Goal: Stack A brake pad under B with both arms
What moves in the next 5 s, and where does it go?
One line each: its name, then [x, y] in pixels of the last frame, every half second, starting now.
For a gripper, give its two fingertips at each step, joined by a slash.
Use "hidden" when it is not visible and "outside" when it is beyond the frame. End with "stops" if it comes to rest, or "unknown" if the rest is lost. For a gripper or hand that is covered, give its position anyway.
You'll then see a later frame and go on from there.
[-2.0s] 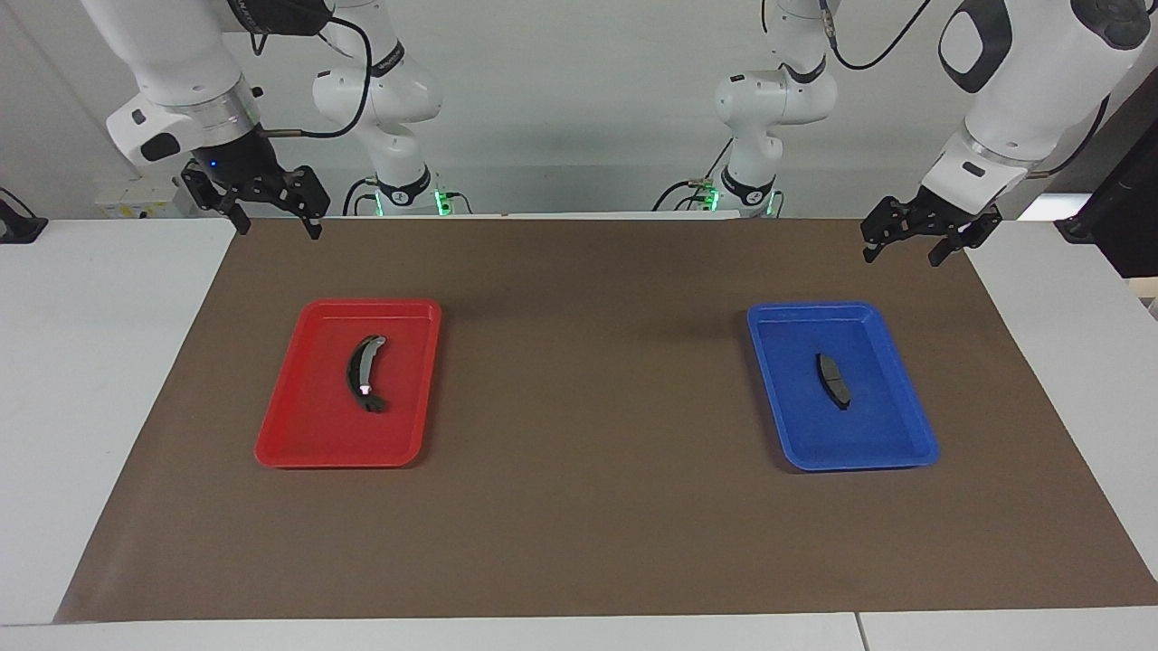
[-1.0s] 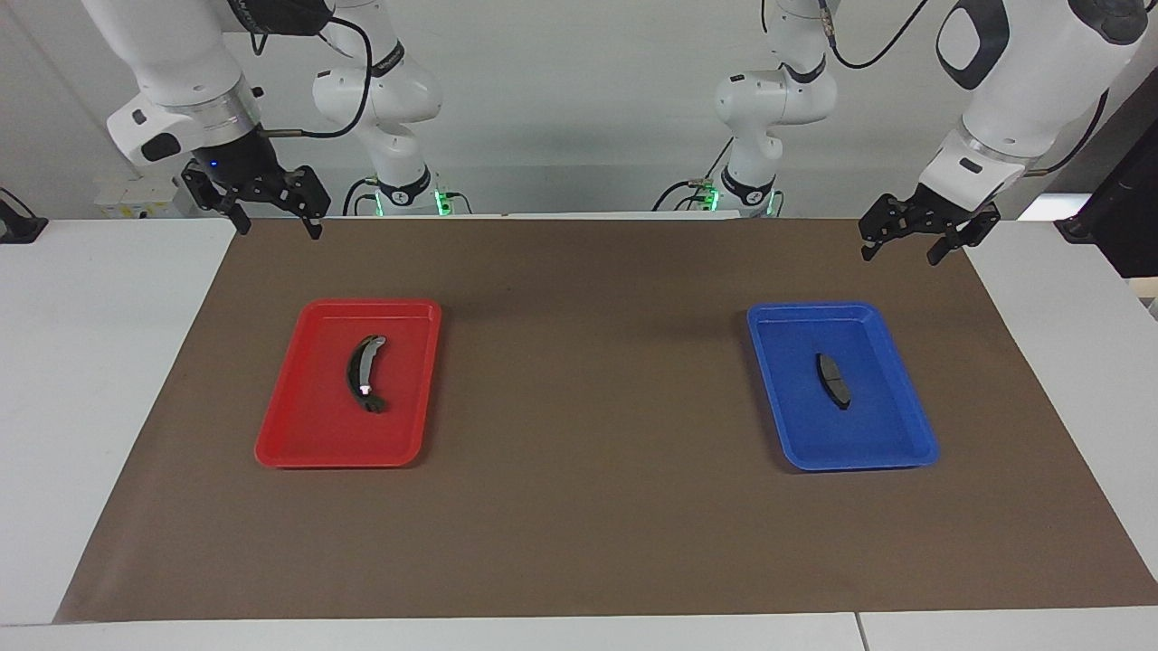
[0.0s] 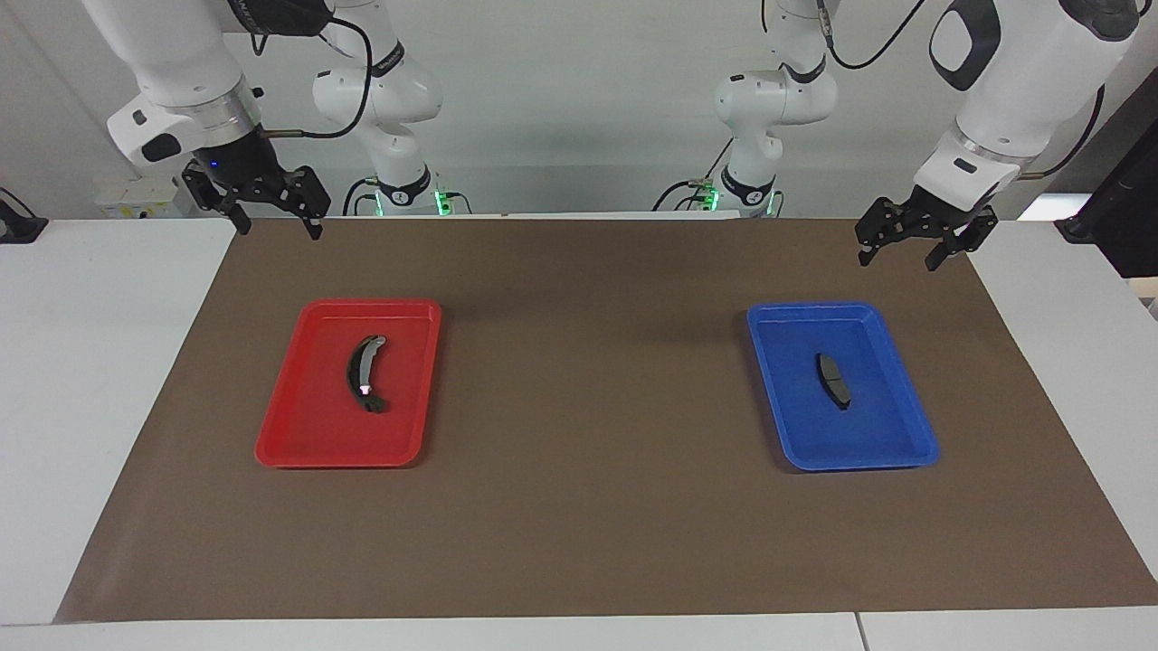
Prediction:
small dark brake pad: [834, 380] [834, 380] [834, 380] [834, 380] [837, 380] [809, 379] [664, 357] [589, 369] stops
curved black and silver brake shoe: [365, 373] [365, 373] [365, 373] [365, 373] [365, 373] [365, 373] [357, 373] [349, 374] [362, 376] [413, 372] [531, 366]
robot's left gripper: [870, 258]/[932, 262] [859, 320]/[918, 323] [828, 382]/[878, 382] [821, 382]/[866, 381] [826, 379]/[850, 379] [802, 375]/[821, 376] [653, 353]/[673, 354] [577, 365]/[595, 365] [573, 373]/[602, 372] [651, 348]/[703, 347] [796, 311]/[852, 315]
robot's right gripper: [246, 228]/[312, 233] [247, 241]/[313, 246] [294, 335]/[351, 337] [329, 371]/[380, 370] [337, 378]/[383, 375] [349, 377]/[377, 376] [342, 377]/[365, 376] [334, 379]/[358, 377] [343, 377]/[368, 374] [387, 376]/[412, 373] [525, 372]/[548, 367]

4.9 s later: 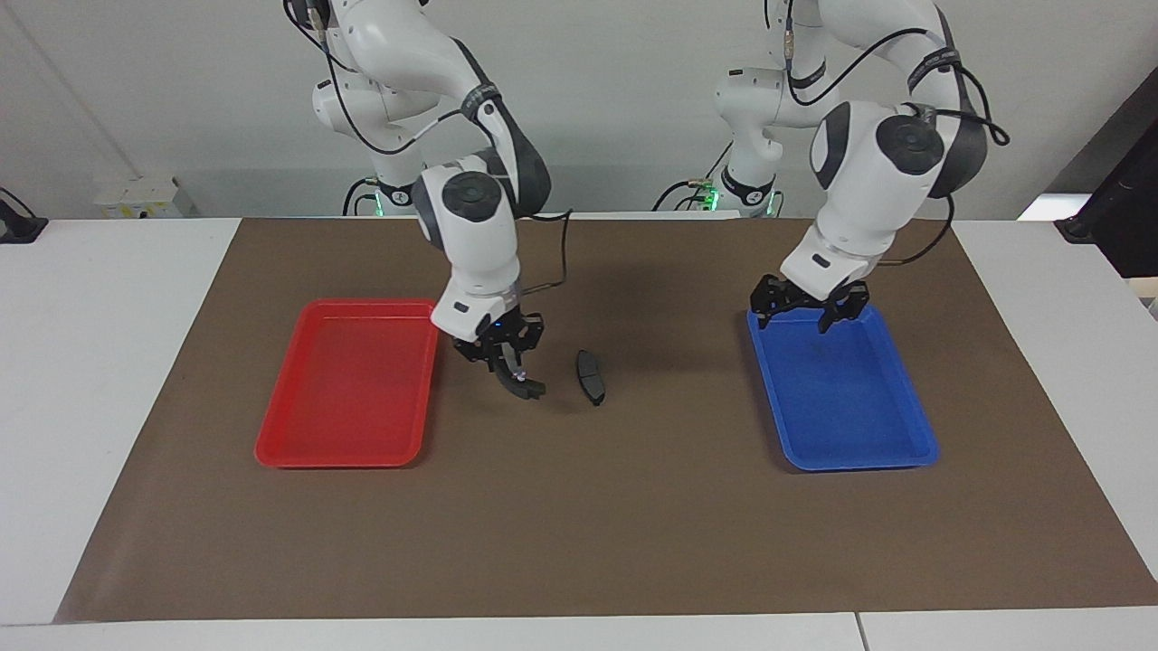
curved black and silver brake shoe: [514, 363] [588, 375] stops
robot's left gripper: [768, 323]/[824, 327] [852, 257]/[912, 263] [870, 234]/[930, 240] [872, 232]/[933, 238] [873, 232]/[934, 238] [875, 234]/[936, 240] [880, 241]/[942, 245] stops
robot's right gripper: [497, 369]/[521, 364] [569, 384]/[592, 379] [569, 390]/[591, 386] [567, 391]/[589, 386] [568, 391]/[589, 386] [563, 384]/[603, 375] [531, 378]/[582, 370] [427, 354]/[489, 355] [283, 302]/[348, 311] [242, 238]/[307, 248] [237, 227]/[303, 237]

